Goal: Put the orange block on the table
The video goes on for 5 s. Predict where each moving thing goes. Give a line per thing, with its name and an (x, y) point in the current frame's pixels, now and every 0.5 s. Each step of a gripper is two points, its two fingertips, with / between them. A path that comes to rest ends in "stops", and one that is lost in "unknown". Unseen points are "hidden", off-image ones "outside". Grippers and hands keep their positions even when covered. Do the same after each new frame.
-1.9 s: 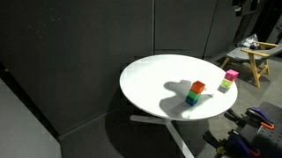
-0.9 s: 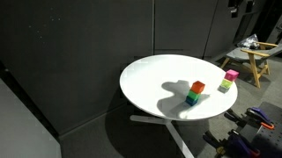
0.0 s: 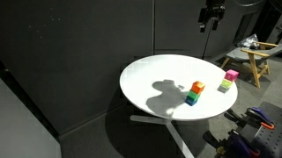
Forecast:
gripper: (215, 30)/(204, 33) (205, 40)/(195, 43) (203, 49)/(192, 53) (205, 54)/(191, 57) (206, 55)/(192, 58) (205, 56)/(192, 59) (204, 60)/(192, 63) (205, 66)/(194, 70) (206, 71)/(195, 75) (206, 74)/(195, 79) (207, 80)/(197, 85)

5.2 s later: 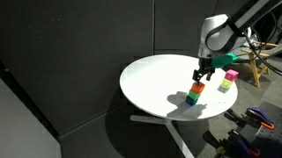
orange block: (198, 87) (198, 87) (198, 87) (198, 87) (198, 87) (198, 87) (198, 87) (197, 86) (198, 84) (201, 80) (203, 78)
gripper: (208, 81)/(198, 86) (208, 81)/(197, 86) (207, 82)/(197, 87) (206, 82)/(196, 87) (204, 82)/(194, 86) (202, 82)/(193, 87) (201, 85)/(194, 89) (200, 85)/(195, 88) (200, 83)/(195, 86) (204, 80)/(199, 82) (206, 77)/(200, 80)

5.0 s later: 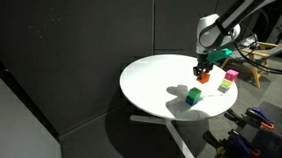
orange block: (203, 78) (204, 77) (204, 77) (204, 77) (204, 77) (205, 77) (205, 78) (205, 80) (204, 82) (203, 85) (203, 86)
gripper: (206, 77)/(200, 80) (207, 77)/(201, 79) (207, 77)/(202, 79) (207, 76)/(202, 78) (207, 76)/(201, 78) (207, 76)/(201, 79) (207, 78)/(202, 80) (207, 80)/(202, 82) (206, 82)/(201, 84) (205, 84)/(201, 86) (204, 86)/(200, 88)

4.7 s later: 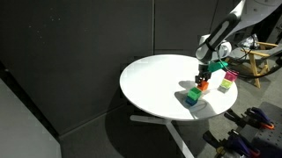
gripper: (205, 85)/(200, 87) (204, 86)/(200, 88) (204, 86)/(200, 89) (206, 84)/(198, 88) (207, 84)/(198, 88) (207, 81)/(198, 85) (207, 76)/(199, 80) (212, 74)/(203, 78) (216, 73)/(207, 77) (213, 72)/(204, 77) (217, 71)/(209, 77)

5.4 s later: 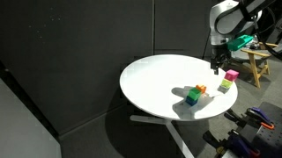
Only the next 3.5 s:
gripper: (227, 68)/(217, 74) (238, 60)/(228, 66) (241, 57)/(233, 62) (243, 57)/(237, 61) stops

